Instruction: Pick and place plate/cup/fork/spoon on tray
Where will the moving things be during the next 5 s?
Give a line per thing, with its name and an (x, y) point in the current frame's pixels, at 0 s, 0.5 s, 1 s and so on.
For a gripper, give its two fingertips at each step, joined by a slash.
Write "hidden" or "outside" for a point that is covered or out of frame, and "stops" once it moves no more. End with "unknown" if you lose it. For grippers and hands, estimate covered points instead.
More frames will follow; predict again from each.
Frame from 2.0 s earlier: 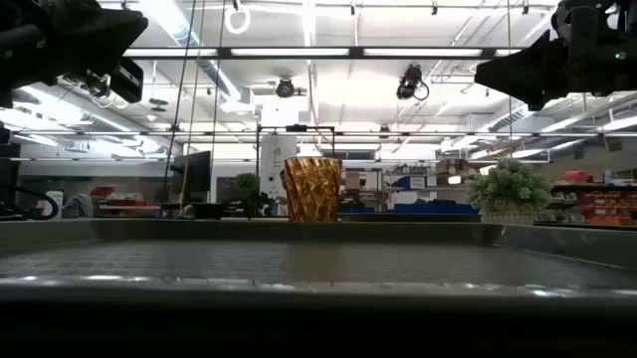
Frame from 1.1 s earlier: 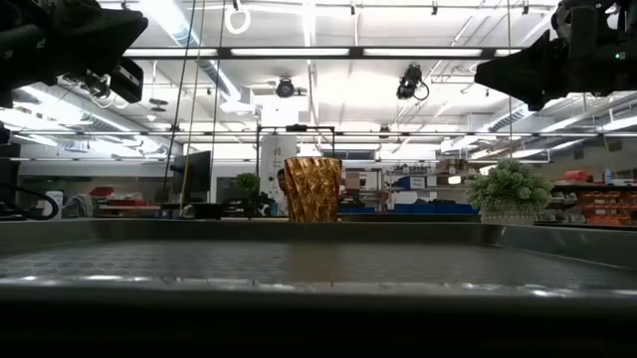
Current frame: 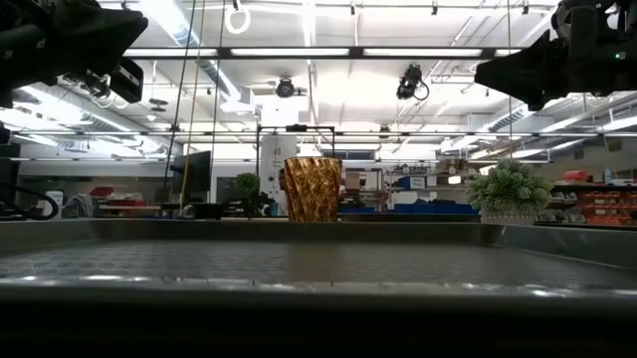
robot's left gripper: (145, 20)/(141, 16) (145, 21)/(141, 16) (145, 20)/(141, 16) (145, 20)/(141, 16) (187, 75)/(187, 72) (231, 89)/(231, 89) (292, 126)/(294, 122) (316, 144)/(316, 142) (317, 148)/(317, 149) (314, 179)/(314, 182) (315, 178)/(314, 180)

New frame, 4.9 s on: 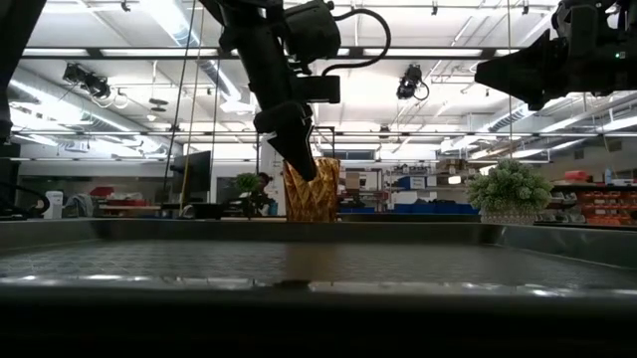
amber textured cup: (312, 192) (309, 187) (326, 167) (386, 163) (429, 165) (434, 177) (432, 183) (432, 183) (432, 183) (436, 182) (439, 182)
robot's left gripper: (315, 177)/(314, 180) (313, 179)/(313, 179) (334, 134)/(334, 133) (392, 87)/(392, 85) (444, 128)/(444, 127) (443, 139)/(444, 138) (453, 138)/(456, 135) (421, 89)/(421, 88) (359, 160)/(360, 161) (392, 168)/(396, 168) (340, 176)/(337, 182)

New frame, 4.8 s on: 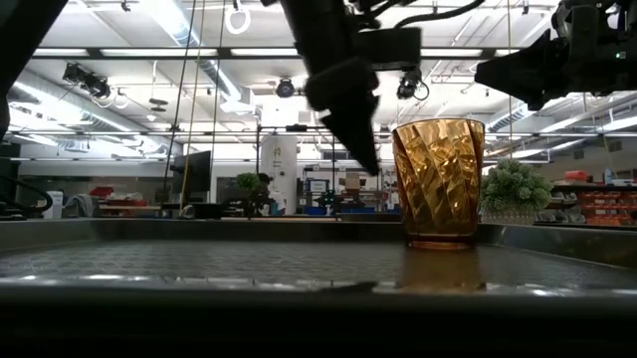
robot's left gripper: (376, 170)/(377, 173) (336, 192)/(334, 198) (330, 204)/(328, 210) (282, 190)/(277, 193) (250, 184)/(249, 187) (310, 162)/(315, 160) (348, 148)/(356, 147) (353, 181)/(358, 183) (362, 193)/(364, 196) (364, 210)/(363, 215) (367, 214)/(366, 223)

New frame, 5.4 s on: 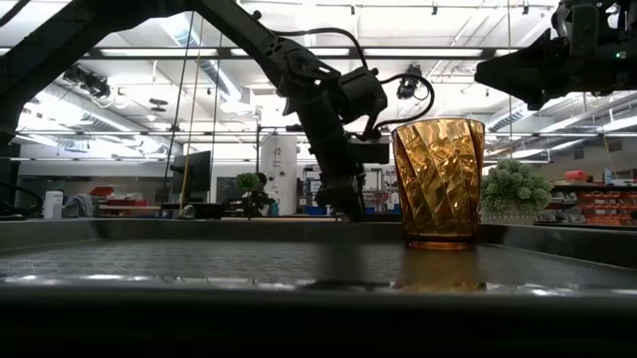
dark round plate: (384, 220) (364, 205) (355, 179) (348, 107) (329, 33) (295, 8) (335, 26) (406, 47) (423, 82) (417, 126) (413, 174)
robot's left gripper: (366, 218)/(365, 223) (363, 221)/(363, 221) (354, 172)/(354, 172) (324, 74)/(323, 74) outside outside outside outside outside (226, 6)/outside (210, 69)/(176, 48)

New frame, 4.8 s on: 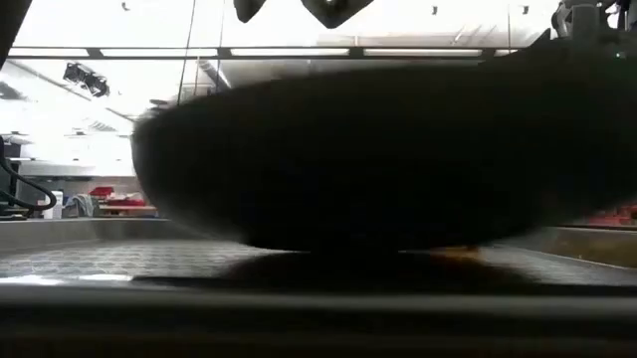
dark round plate: (408, 155) (421, 201) (436, 221) (471, 228) (474, 228) (478, 228) stops
robot's left gripper: (246, 13)/outside (113, 187)/(91, 181) (125, 219)/(121, 218) (176, 230)/(172, 230) (243, 152)/(243, 152) (266, 179)/(266, 179) (253, 209)/(255, 209) (256, 210)/(259, 210) (237, 227)/(238, 229) (223, 239)/(224, 240) (225, 238)/(226, 239)

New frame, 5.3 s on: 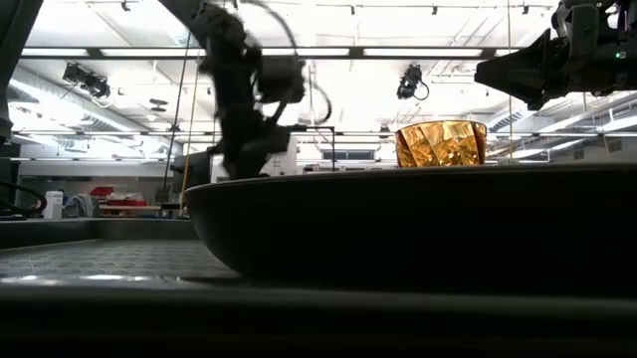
metal fork: hidden (262, 151) (206, 181) (133, 228) (124, 242) (115, 256) stops
robot's left gripper: (253, 204)/(253, 204) (282, 146)/(282, 145) (229, 184)/(230, 183) (176, 226)/(177, 226) (115, 260)/(116, 259) (106, 263)/(138, 259) (176, 231)/(202, 228) (292, 202)/(309, 199) (321, 189)/(328, 187) (333, 207)/(345, 205) (331, 210)/(343, 208)

